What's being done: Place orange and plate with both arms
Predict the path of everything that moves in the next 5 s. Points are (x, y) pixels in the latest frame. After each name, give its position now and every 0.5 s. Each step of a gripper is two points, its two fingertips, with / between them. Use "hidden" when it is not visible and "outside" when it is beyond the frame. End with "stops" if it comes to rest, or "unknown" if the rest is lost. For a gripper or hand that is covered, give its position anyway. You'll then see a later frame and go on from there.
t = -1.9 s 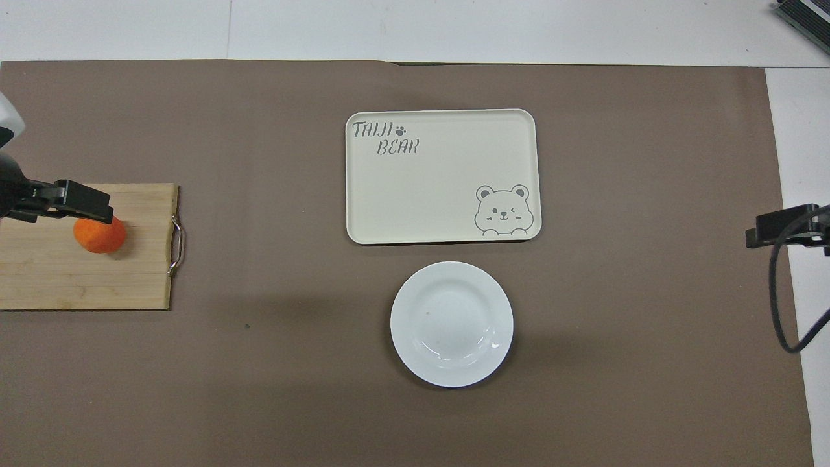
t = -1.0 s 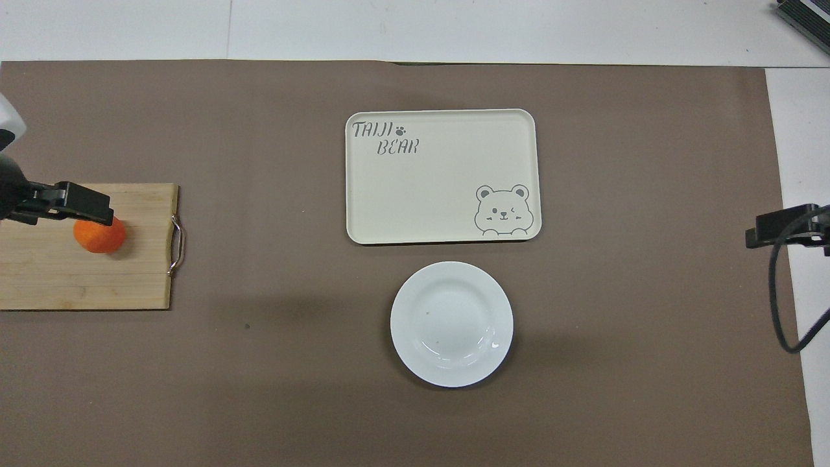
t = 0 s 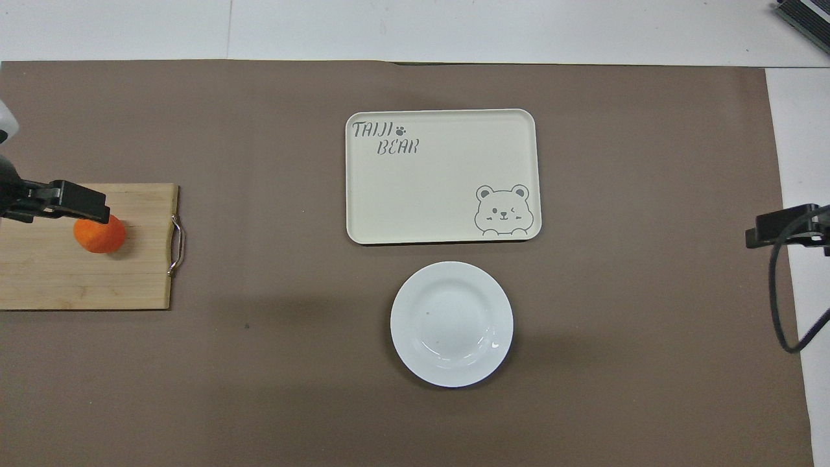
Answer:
orange: (100, 232) (100, 232) (100, 232) (100, 232) (100, 232) (100, 232) (99, 230) (79, 213) (98, 203) (153, 211) (254, 249)
robot's left gripper: (101, 215)/(29, 214) (90, 213)/(23, 216) (84, 223)/(21, 223) (95, 237)/(39, 233) (110, 244)/(60, 241) (122, 243)/(76, 240) (119, 242)/(83, 240) (101, 226)/(62, 224) (126, 218)/(80, 218) (179, 229)/(131, 225) (273, 269)/(231, 254)

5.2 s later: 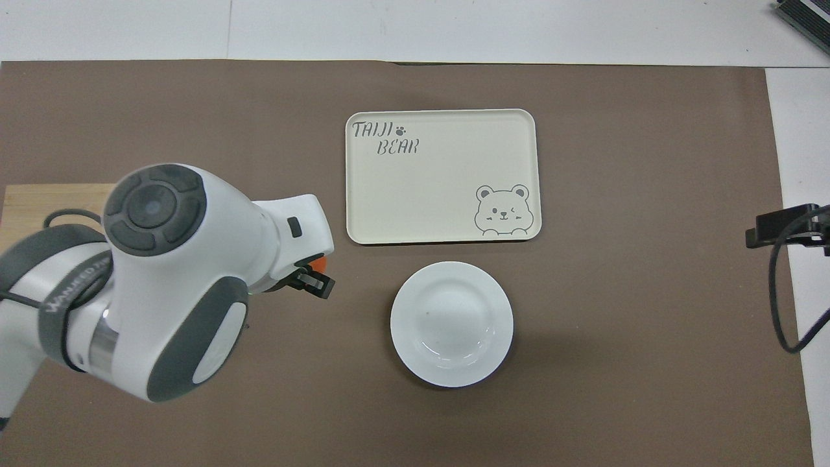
orange: (297, 265) hidden (427, 296) (440, 300) (447, 305) stops
robot's left gripper: (318, 281)/(279, 263) (393, 307)/(361, 284) (433, 313)/(405, 289) (443, 317)/(416, 293) (455, 326)/(422, 296) (411, 302)/(369, 273) (314, 250)/(266, 225) (206, 211)/(149, 195) (116, 194)/(55, 191) (96, 204)/(24, 209) (97, 201)/(26, 205)

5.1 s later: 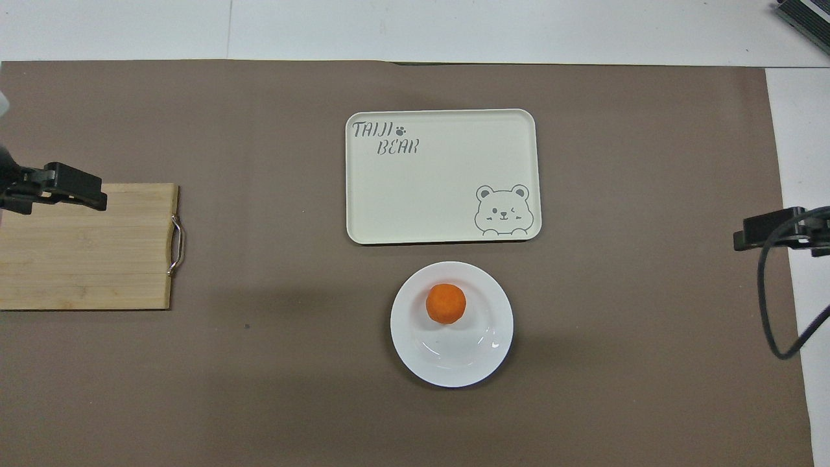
orange: (446, 302) (446, 302) (446, 302) (446, 302) (446, 302) (446, 302) (441, 301) (449, 283) (466, 254) (479, 182) (450, 137)
white round plate: (451, 324) (451, 324) (451, 324) (451, 324) (451, 324) (451, 324) (447, 323) (445, 304) (445, 274) (452, 195) (447, 156)
robot's right gripper: (814, 248)/(741, 242) (703, 246)/(653, 235) (608, 260)/(578, 250) (560, 283)/(542, 278) (520, 305)/(505, 302) (506, 317)/(492, 318) (492, 326)/(483, 325) (487, 320)/(486, 320) (488, 284)/(487, 284) (496, 203)/(495, 203) (493, 159)/(493, 158)

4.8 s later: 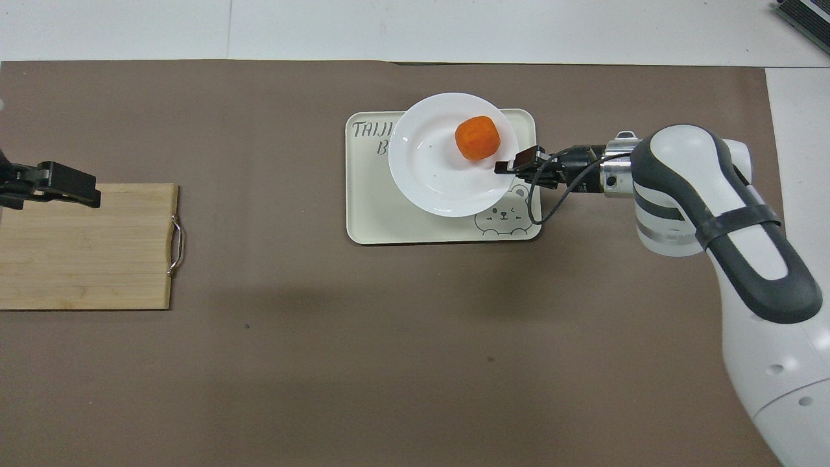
orange: (477, 137) (420, 136) (424, 152) stops
white round plate: (453, 154) (440, 157) (437, 174) stops
robot's right gripper: (498, 169)/(497, 168) (483, 168)/(483, 167) (480, 184)/(479, 184) (482, 191)/(476, 187) (537, 181)/(507, 170) (632, 186)/(583, 181) (710, 190)/(650, 184) (821, 224)/(747, 211) outside/(756, 237) (822, 246)/(747, 236) (824, 246)/(749, 236)

